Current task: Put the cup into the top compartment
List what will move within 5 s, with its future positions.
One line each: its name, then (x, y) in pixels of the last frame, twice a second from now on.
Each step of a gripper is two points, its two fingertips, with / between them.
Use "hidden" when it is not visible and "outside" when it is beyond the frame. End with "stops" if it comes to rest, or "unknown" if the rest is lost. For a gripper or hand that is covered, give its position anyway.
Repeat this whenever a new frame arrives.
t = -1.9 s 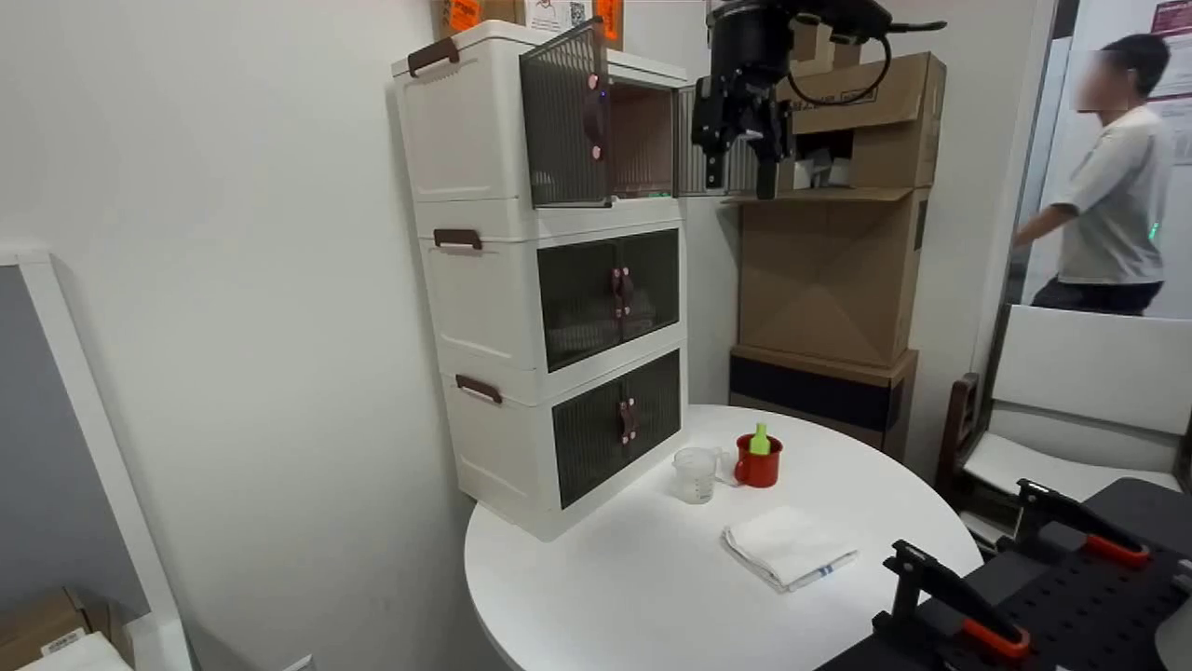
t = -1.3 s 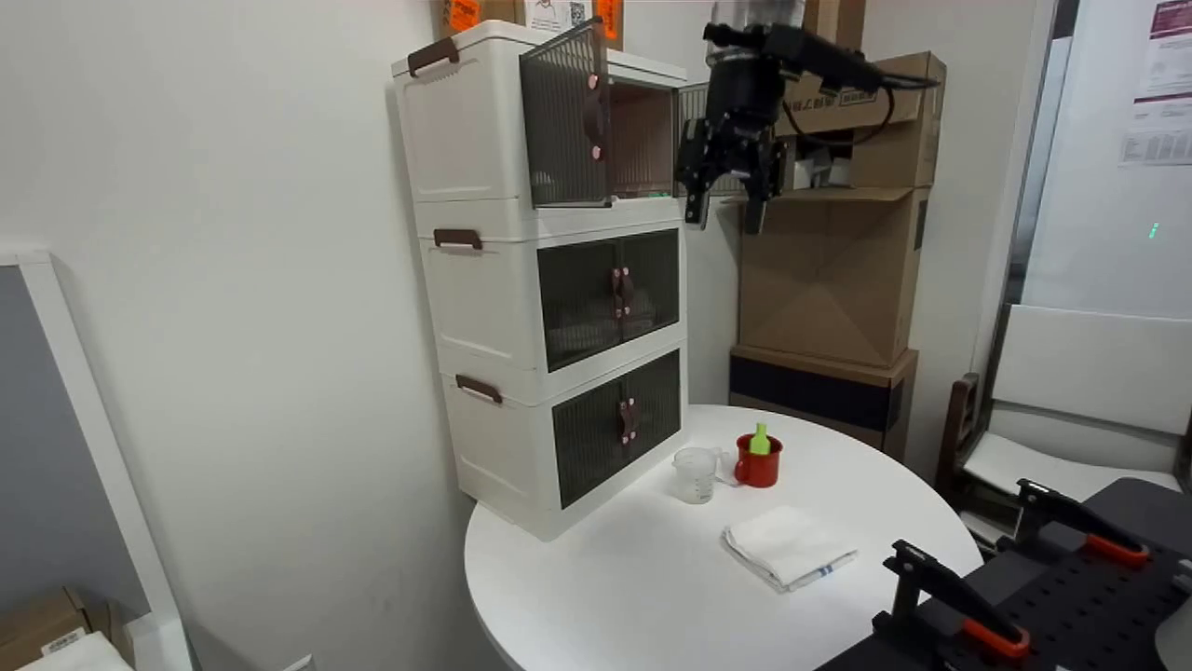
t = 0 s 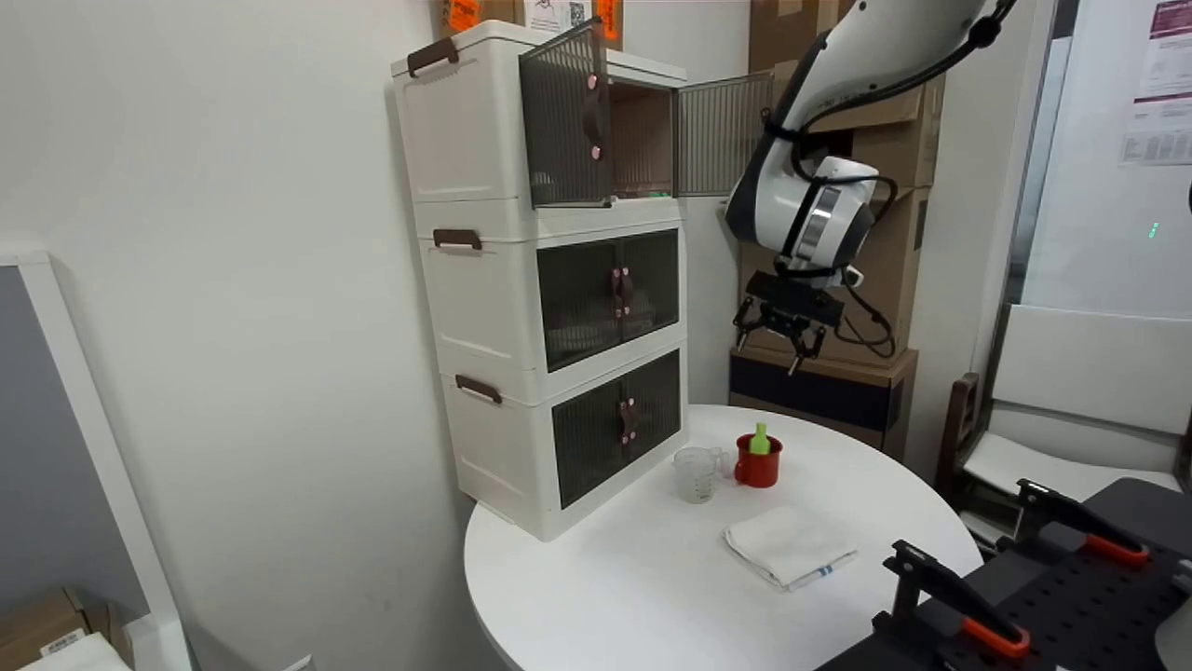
red mug: (758, 460) (758, 460) (758, 460) (758, 460) (758, 460) (758, 460) (758, 459) (758, 458) (741, 443) (724, 425) (704, 383)
light green utensil: (760, 442) (760, 442) (760, 442) (760, 442) (760, 442) (760, 442) (759, 441) (758, 440) (741, 425) (724, 406) (704, 361)
gripper: (788, 371)/(742, 351) (797, 416)/(757, 394) (784, 435)/(743, 415) (782, 445)/(742, 429) (771, 455)/(731, 439) (765, 464)/(728, 449) (755, 470)/(736, 462) (747, 468)/(741, 465) (730, 457)/(724, 454) (719, 436)/(711, 434) (709, 396)/(701, 395)

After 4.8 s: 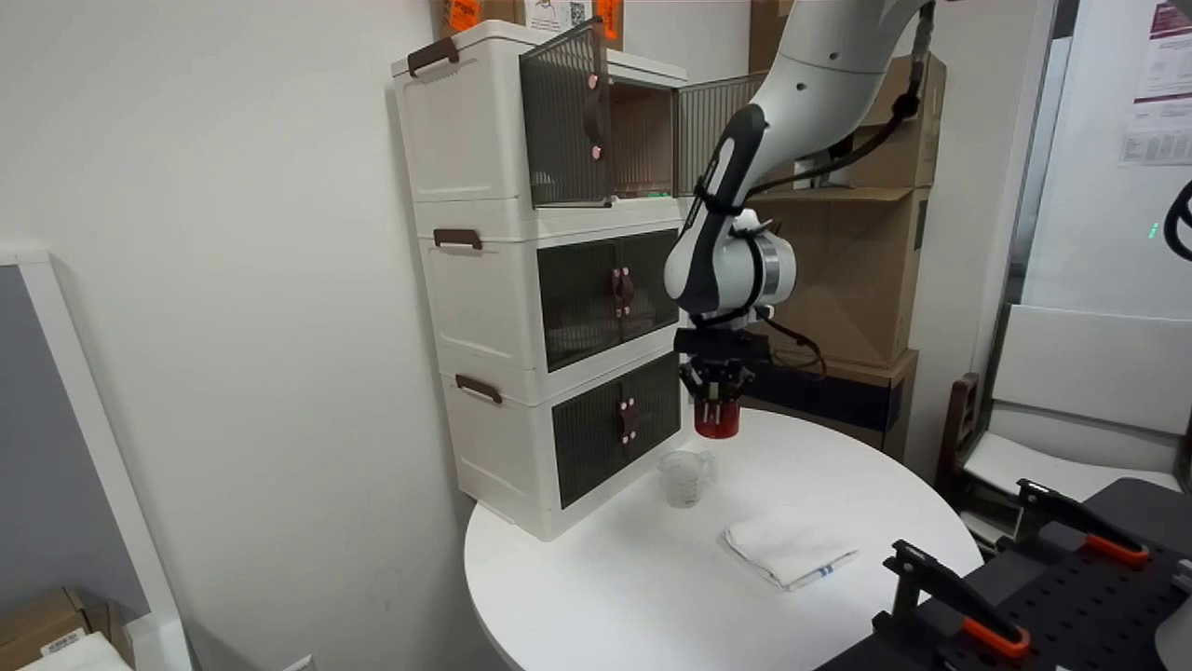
red mug: (717, 412) (686, 338) (664, 284) (651, 228) (640, 185) (630, 169) (619, 163) (606, 162) hidden hidden hidden
light green utensil: (715, 391) (687, 316) (670, 256) (661, 198) (653, 155) (650, 141) (644, 141) (629, 143) (622, 157) (620, 165) hidden
gripper: (715, 420)/(707, 419) (689, 349)/(681, 347) (659, 286)/(650, 283) (655, 233)/(647, 229) (631, 180)/(625, 174) (626, 170)/(620, 164) (610, 152)/(604, 146) (596, 163)/(590, 157) (594, 179)/(589, 174) (596, 193)/(590, 189) (609, 197)/(588, 183)

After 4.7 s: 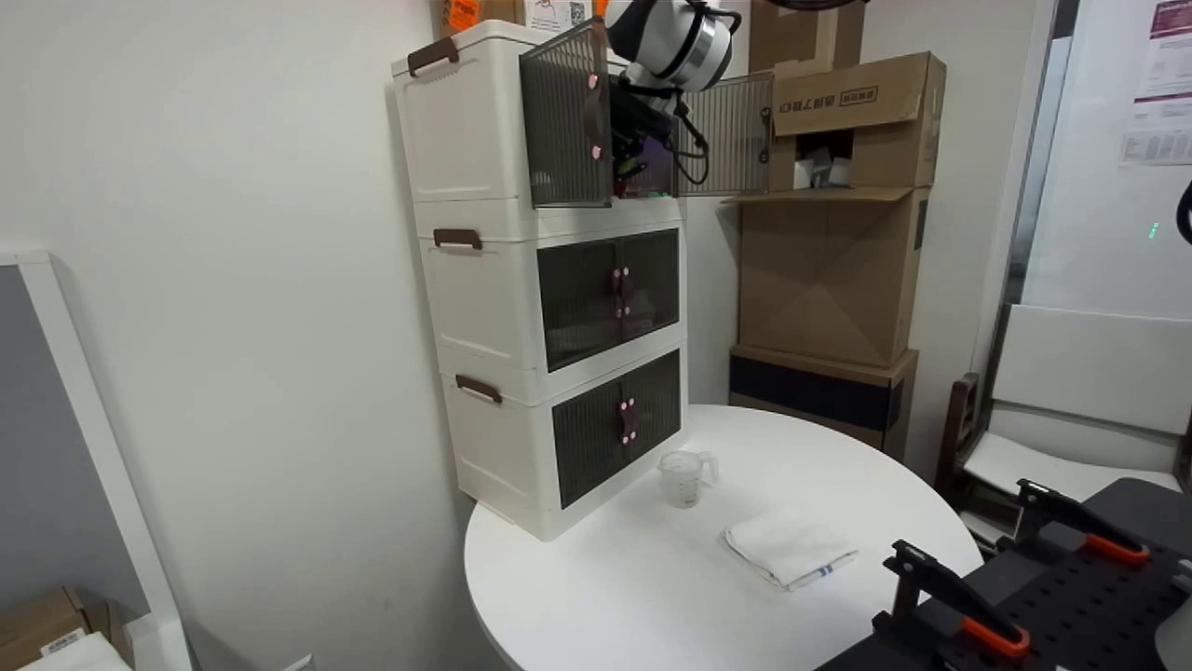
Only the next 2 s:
gripper: (600, 196)/(592, 190) (615, 195)/(584, 176) (628, 186)/(585, 163) (697, 200)/(649, 187) (817, 295)/(772, 300)

